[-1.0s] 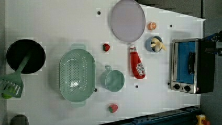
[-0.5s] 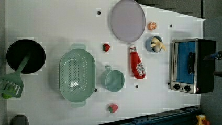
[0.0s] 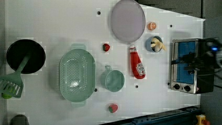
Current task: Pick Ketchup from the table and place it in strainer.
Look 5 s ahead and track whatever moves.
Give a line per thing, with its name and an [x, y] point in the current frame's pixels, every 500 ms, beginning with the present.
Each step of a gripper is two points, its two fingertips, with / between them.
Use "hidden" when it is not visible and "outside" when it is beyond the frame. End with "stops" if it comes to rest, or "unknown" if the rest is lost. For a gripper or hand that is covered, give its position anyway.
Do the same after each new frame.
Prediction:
red ketchup bottle: [137, 63] [137, 63] [136, 64] [136, 64] [137, 64] [148, 61] [170, 54] [147, 61] [112, 70] [89, 71] [78, 74]
robot gripper: [171, 63]/[184, 68] [149, 68]/[154, 67] [143, 70]/[147, 68] [137, 71]/[141, 70] [133, 72]/[136, 70] [143, 69]/[148, 68] [164, 63]/[171, 63] [141, 71]/[148, 71] [106, 81]/[111, 82] [81, 81]/[84, 81] [77, 79]/[80, 80]

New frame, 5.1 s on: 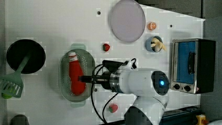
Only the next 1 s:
robot gripper: [78, 78]/[80, 79] [124, 53]/[134, 60] [182, 43]/[192, 58]

